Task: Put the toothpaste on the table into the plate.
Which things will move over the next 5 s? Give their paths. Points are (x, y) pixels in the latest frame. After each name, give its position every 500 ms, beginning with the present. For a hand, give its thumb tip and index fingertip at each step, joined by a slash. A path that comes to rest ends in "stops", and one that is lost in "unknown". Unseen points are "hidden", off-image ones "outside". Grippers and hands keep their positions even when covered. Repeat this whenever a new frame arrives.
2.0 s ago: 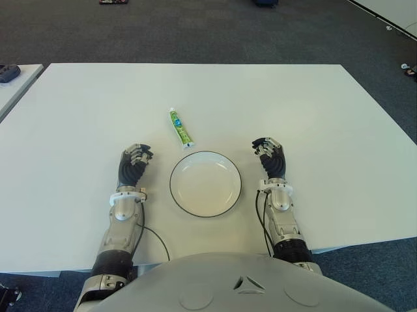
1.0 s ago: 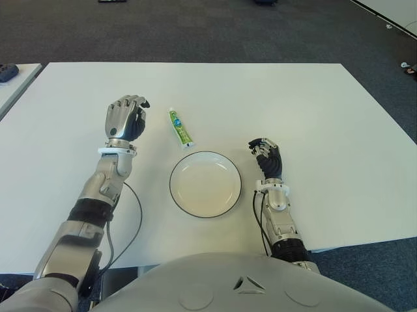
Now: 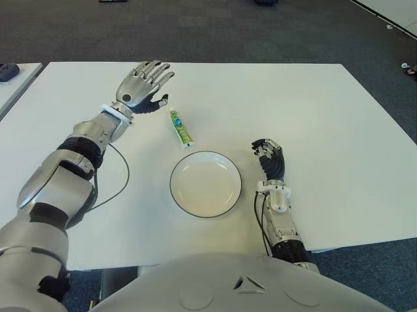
left robot hand: (166, 96)/(173, 73) (170, 107)/(180, 86) (174, 120)/(190, 105) (179, 130)/(195, 121) (184, 135)/(198, 129) (189, 140)/(201, 137) (189, 142)/(201, 138) (188, 143)/(200, 138) (190, 143)/(200, 136) (193, 140)/(199, 131) (194, 137)/(197, 126)
right robot hand: (255, 153)/(252, 145) (256, 155)/(253, 146) (257, 155)/(254, 146) (258, 156)/(254, 147) (260, 159)/(256, 150) (262, 162)/(258, 154) (265, 167)/(262, 158) (267, 170)/(264, 161) (268, 171)/(265, 163) (270, 171)/(267, 163) (272, 172)/(269, 163)

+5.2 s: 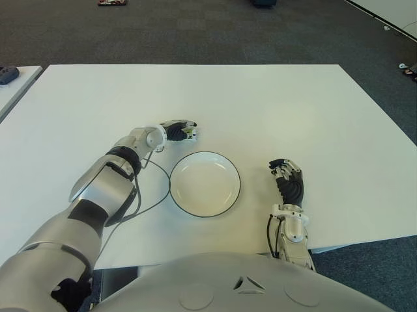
green toothpaste tube: (173, 133) (173, 133) (173, 133) (172, 135) (169, 136) (161, 136) (154, 136) stops
left robot hand: (194, 136)/(196, 125) (194, 135)/(196, 124) (194, 135)/(196, 126) (192, 136)/(196, 128) (191, 136)/(194, 129) (181, 135)/(185, 130) (172, 134)/(176, 131) (168, 135)/(172, 131) (166, 135)/(170, 128) (158, 137)/(161, 126) (143, 133)/(146, 123)

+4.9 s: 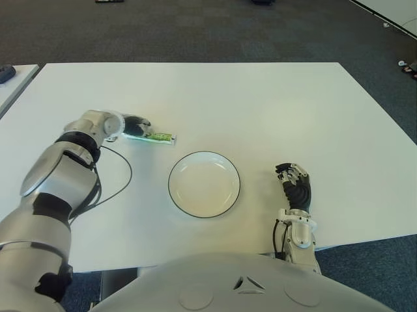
left robot hand: (147, 135)/(150, 125) (124, 129)/(127, 116) (130, 129)/(134, 118) (135, 133)/(139, 124) (147, 131)/(153, 120) (150, 139)/(160, 126) (156, 142)/(164, 128) (161, 145)/(167, 130) (164, 145)/(169, 131) (165, 144)/(170, 130) (164, 141)/(169, 129)

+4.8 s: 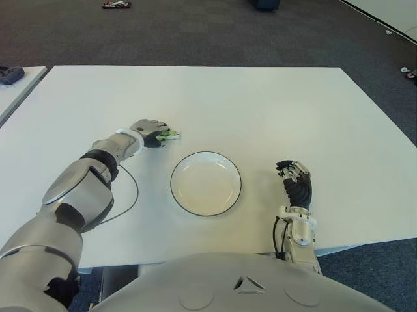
green toothpaste tube: (155, 135) (153, 135) (151, 135) (148, 135) (146, 136) (146, 136) (146, 136) (146, 136) (148, 139) (149, 142) (149, 143)
left robot hand: (165, 143)/(169, 129) (163, 139)/(167, 127) (162, 136)/(165, 126) (161, 133)/(163, 124) (159, 131)/(160, 123) (158, 130)/(160, 123) (157, 131)/(160, 123) (154, 129)/(158, 124) (150, 119)/(155, 117) (146, 106)/(152, 106) (144, 96)/(150, 96)
right robot hand: (280, 174)/(276, 165) (280, 174)/(276, 165) (280, 173)/(276, 164) (280, 173)/(277, 164) (280, 173)/(277, 164) (281, 172)/(278, 162) (281, 171)/(278, 161) (280, 170)/(278, 159) (280, 167)/(277, 157) stops

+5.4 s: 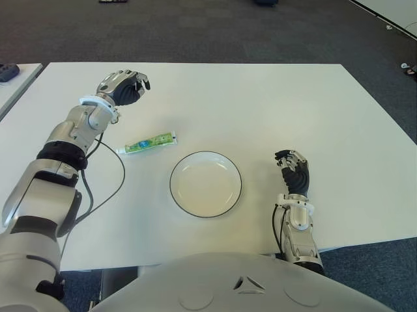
left robot hand: (143, 87)/(149, 89) (147, 109)/(148, 96) (148, 121)/(149, 107) (149, 132)/(151, 121) (150, 135)/(152, 125) (150, 136)/(153, 126) (149, 136)/(153, 127) (148, 137)/(153, 128) (150, 134)/(157, 124) (141, 122)/(149, 111) (147, 137)/(156, 127)

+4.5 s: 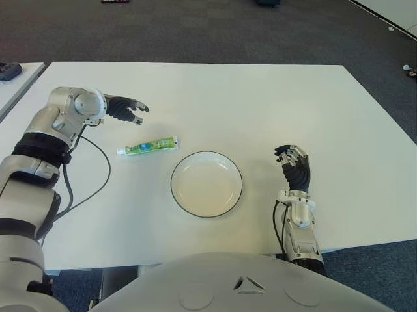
green toothpaste tube: (150, 147) (150, 147) (150, 151) (150, 155) (150, 159) (150, 160) stops
left robot hand: (141, 122)/(149, 111) (147, 137)/(156, 127) (151, 140)/(159, 130) (155, 143)/(162, 132) (159, 146)/(164, 135) (160, 146)/(165, 134) (161, 146)/(165, 133) (159, 146)/(163, 132) (145, 139)/(152, 126) (137, 127)/(143, 112) (134, 122)/(139, 105)
right robot hand: (278, 160)/(275, 150) (278, 160)/(276, 150) (279, 161)/(276, 151) (280, 162)/(277, 152) (280, 164)/(278, 153) (282, 165)/(279, 153) (283, 166)/(280, 154) (285, 166)/(281, 155) (283, 166)/(280, 154) (281, 164)/(277, 153) (280, 163)/(277, 153)

